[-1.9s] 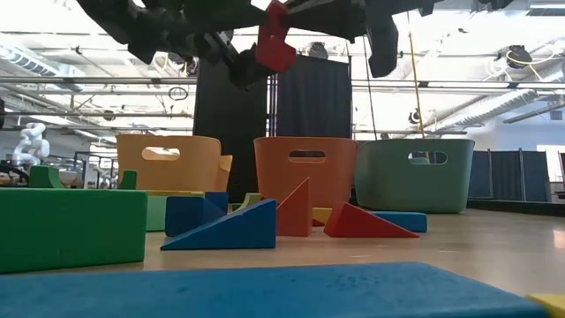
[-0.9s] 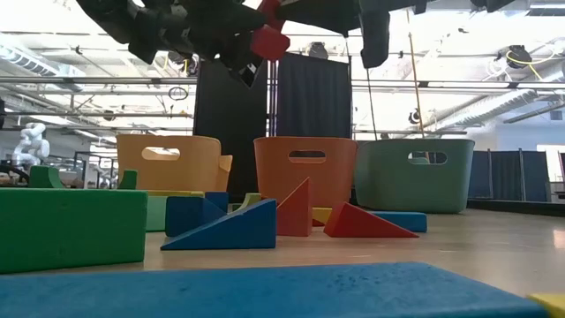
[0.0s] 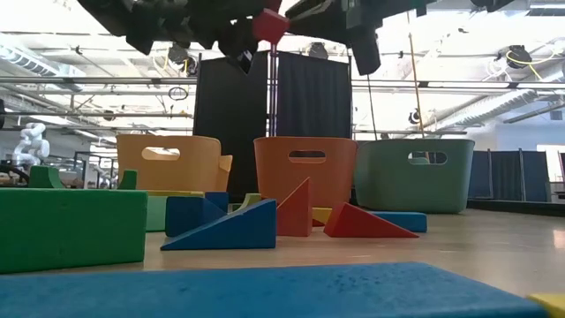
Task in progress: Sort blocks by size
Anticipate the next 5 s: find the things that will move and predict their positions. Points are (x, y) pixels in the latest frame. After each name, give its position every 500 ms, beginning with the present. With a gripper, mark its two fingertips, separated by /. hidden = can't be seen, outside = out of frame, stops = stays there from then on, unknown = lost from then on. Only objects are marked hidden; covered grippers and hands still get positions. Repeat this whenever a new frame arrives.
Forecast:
red arch block: (269, 12) (250, 42) (224, 87) (199, 124) (182, 137) (177, 146) hidden hidden hidden hidden hidden
robot's left gripper: (277, 25)/(266, 6) (253, 53)/(249, 40) (231, 88)/(233, 81) (192, 129)/(198, 126) (175, 139)/(182, 138) (174, 139)/(182, 138) (176, 136)/(185, 133) (175, 94)/(179, 83) (168, 73)/(164, 56) (182, 85)/(173, 68) (190, 116)/(182, 104)
robot's right gripper: (287, 24)/(289, 15) (297, 29)/(299, 22) (311, 79)/(311, 73) (312, 87)/(313, 81) (304, 94)/(307, 91) (303, 96)/(306, 92) (283, 93)/(287, 94) (217, 140)/(221, 140) (217, 169)/(218, 169) (250, 194)/(245, 190) (263, 204)/(248, 191)

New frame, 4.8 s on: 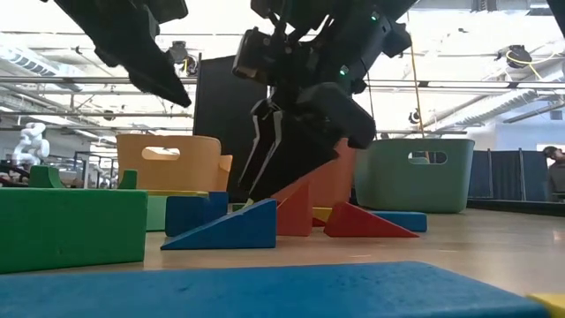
yellow-green arch block: (240, 208) (239, 208) (229, 208) (223, 191) (216, 151) (206, 130) (200, 119) (202, 121) (202, 116) (197, 102) (187, 97)
robot's left gripper: (189, 106)/(181, 92) (188, 130)/(180, 120) (184, 134)/(177, 122) (187, 129)/(180, 116) (196, 117)/(182, 105) (199, 120)/(181, 104) (201, 131)/(184, 126) (203, 132)/(191, 128) (202, 133)/(195, 130) (189, 104)/(188, 99) (181, 102)/(186, 99)
robot's right gripper: (255, 199)/(245, 187) (256, 228)/(247, 213) (247, 223)/(245, 217) (241, 190)/(241, 186) (236, 164)/(237, 161) (218, 136)/(222, 136) (212, 128)/(216, 129) (213, 129)/(217, 129) (216, 129)/(221, 129) (260, 141)/(264, 138) (264, 184)/(268, 183)

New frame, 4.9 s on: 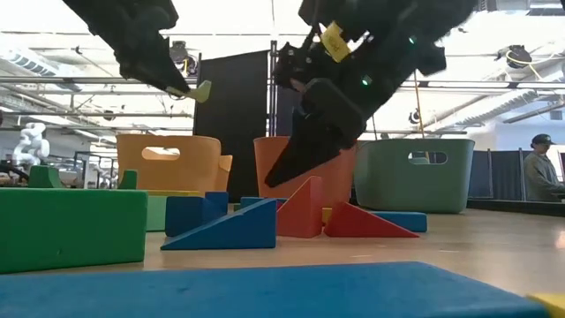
yellow-green arch block: (189, 92) (180, 117) hidden hidden hidden hidden hidden hidden hidden hidden hidden
robot's left gripper: (183, 96)/(187, 93) (173, 120)/(180, 119) (169, 145)/(176, 146) (167, 163)/(174, 165) (168, 165)/(175, 167) (167, 164)/(177, 168) (165, 162)/(176, 166) (167, 126)/(176, 125) (173, 107)/(178, 99) (174, 99)/(174, 89) (168, 112)/(164, 105)
robot's right gripper: (266, 183)/(270, 182) (256, 176)/(259, 176) (259, 178)/(261, 178) (242, 155)/(247, 157) (240, 150)/(246, 152) (240, 150)/(246, 152) (240, 150)/(246, 152) (236, 142)/(242, 145) (232, 140)/(238, 144) (193, 161)/(201, 163) (191, 185)/(202, 182)

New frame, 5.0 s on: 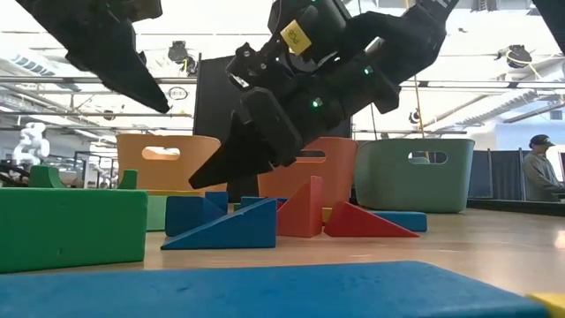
yellow rectangular block: (174, 203) (174, 203) (174, 203) (171, 203) (169, 203) (169, 173) (169, 147) (173, 140) (177, 124) (178, 103) (178, 123)
robot's left gripper: (168, 112)/(164, 105) (156, 151)/(149, 153) (147, 171)/(140, 175) (147, 171)/(139, 175) (143, 174)/(134, 178) (146, 172)/(135, 176) (166, 159)/(156, 161) (164, 160)/(158, 161) (172, 136)/(170, 134) (172, 107)/(177, 105) (168, 131)/(174, 131)
robot's right gripper: (191, 185)/(202, 182) (184, 197)/(197, 195) (182, 192)/(194, 192) (171, 205)/(182, 205) (180, 208)/(186, 207) (182, 174)/(188, 175) (179, 140)/(185, 141) (180, 139)/(186, 140) (212, 161)/(224, 159) (215, 166)/(228, 164) (206, 158)/(219, 159)

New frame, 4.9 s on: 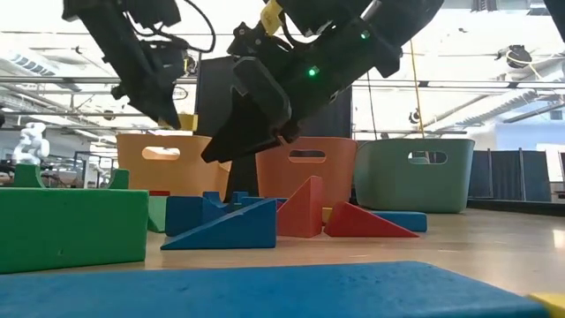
red rectangular block: (160, 201) (160, 201) (160, 201) (160, 201) (160, 201) (160, 201) (160, 201) (159, 201) (162, 201) (182, 184) (211, 100)
robot's left gripper: (170, 128)/(176, 128) (163, 151)/(170, 151) (157, 171)/(165, 172) (164, 162)/(173, 164) (175, 103)/(183, 101) (160, 78)/(165, 72) (146, 96)/(150, 88) (146, 105)/(149, 98) (142, 128)/(145, 125) (145, 108)/(141, 101) (147, 70)/(136, 60)
robot's right gripper: (205, 157)/(218, 158) (202, 153)/(216, 155) (200, 151)/(213, 153) (198, 152)/(211, 153) (179, 168)/(191, 165) (176, 176)/(183, 169) (157, 193)/(164, 185) (156, 206)/(159, 201) (163, 209)/(164, 208) (181, 195)/(181, 194) (215, 84)/(213, 86)

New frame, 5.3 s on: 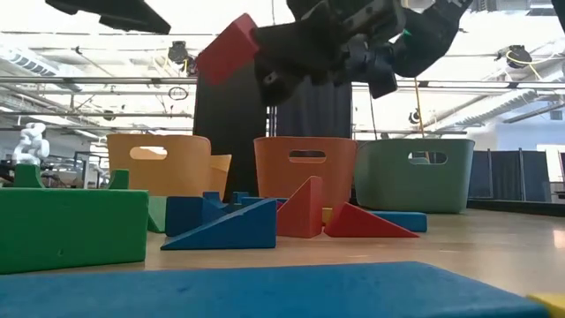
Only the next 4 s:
red rectangular block: (229, 49) (231, 26) (230, 15) (230, 12) (227, 17) (223, 23) (210, 54) (195, 91) (186, 113)
robot's left gripper: (172, 28)/(154, 17) (217, 42)/(201, 43) (225, 25)/(199, 19) (232, 29)/(214, 24) (229, 27)/(216, 23) (221, 42)/(215, 40) (197, 29)/(198, 26) (180, 89)/(187, 88) (168, 140)/(178, 139)
robot's right gripper: (249, 31)/(246, 34) (255, 3)/(251, 7) outside/(245, 2) outside outside (232, 10)/(224, 30) (229, 88)/(230, 103) stops

